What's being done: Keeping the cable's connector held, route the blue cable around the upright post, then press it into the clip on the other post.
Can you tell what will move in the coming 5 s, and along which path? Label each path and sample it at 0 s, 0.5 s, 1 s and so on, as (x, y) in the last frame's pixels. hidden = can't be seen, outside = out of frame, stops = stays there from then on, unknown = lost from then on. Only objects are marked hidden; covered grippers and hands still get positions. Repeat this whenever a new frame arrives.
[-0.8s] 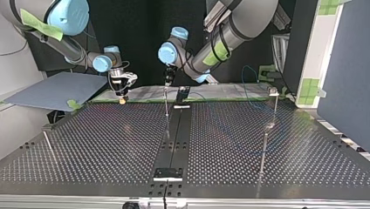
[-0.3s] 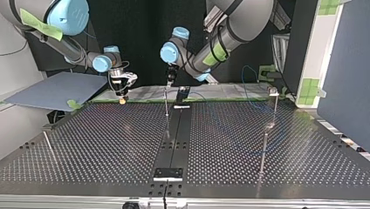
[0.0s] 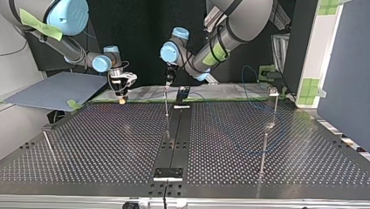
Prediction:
robot's left gripper: (167, 84) (166, 85) (168, 84) (168, 81) (170, 81) (176, 74) (181, 67) (188, 60) (197, 52) (202, 50) (204, 57)
robot's right gripper: (123, 99) (123, 100) (123, 99) (122, 99) (123, 99) (123, 99) (123, 99) (123, 99) (122, 99) (113, 100) (106, 107)

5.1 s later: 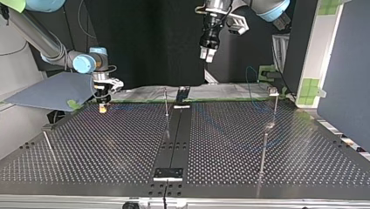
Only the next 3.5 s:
robot's left gripper: (205, 58) (213, 57) stops

